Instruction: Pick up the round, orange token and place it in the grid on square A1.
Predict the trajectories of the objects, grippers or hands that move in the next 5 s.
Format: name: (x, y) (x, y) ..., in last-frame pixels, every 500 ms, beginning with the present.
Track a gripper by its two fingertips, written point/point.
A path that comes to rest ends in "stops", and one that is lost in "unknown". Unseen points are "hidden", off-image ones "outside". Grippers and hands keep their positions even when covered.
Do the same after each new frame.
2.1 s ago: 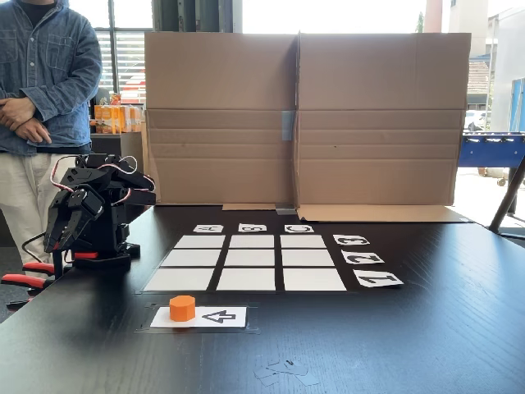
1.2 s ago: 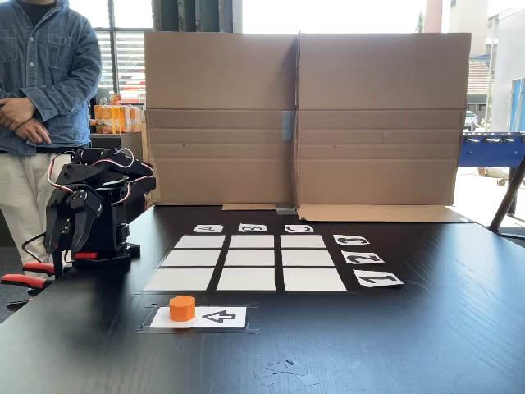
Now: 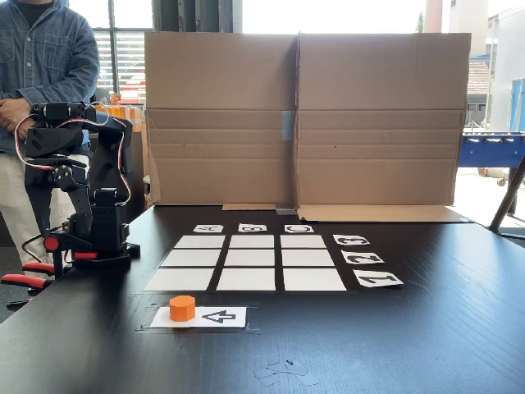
orange token: (182, 309) (182, 309) (182, 309) (182, 309) (182, 309) (181, 309) (180, 309) (178, 309) (177, 277) (166, 227) (158, 218)
black robot gripper: (44, 238)/(85, 236) (67, 249)/(118, 244) (109, 262)/(160, 252) (142, 276)/(192, 264) (156, 296)/(204, 283) (159, 309)/(204, 296) (161, 313)/(199, 302) (163, 317)/(195, 309) (163, 286)/(194, 281) (153, 235)/(182, 231) (147, 227)/(174, 218)

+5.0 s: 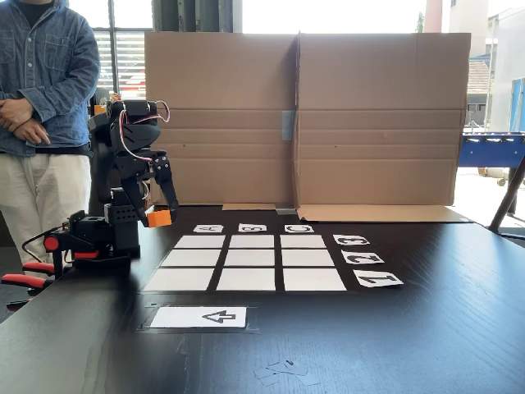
orange token: (158, 218) (162, 237) (166, 254) (169, 263) (172, 272) (175, 273) stops
black robot gripper: (147, 227)/(174, 218) (151, 246)/(176, 238) (155, 262)/(179, 256) (158, 271)/(181, 265) (162, 280)/(184, 273) (165, 282)/(186, 275) (167, 282)/(189, 275) (167, 279)/(192, 271) (155, 259)/(187, 250) (129, 217)/(169, 209) (98, 181)/(138, 175)

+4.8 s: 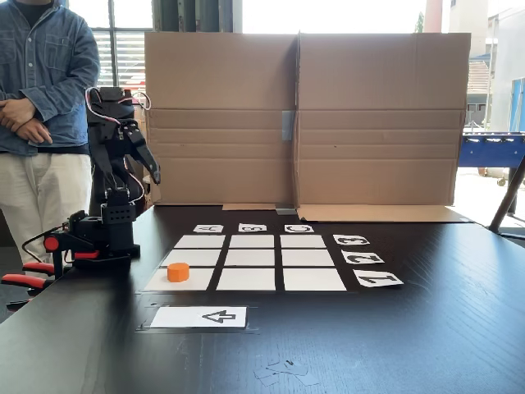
black robot gripper: (114, 191)/(157, 184) (74, 165)/(109, 163) (54, 167)/(85, 164) (51, 187)/(75, 184) (49, 208)/(64, 207) (47, 225)/(54, 225) (49, 241)/(53, 241) (53, 245)/(57, 245) stops

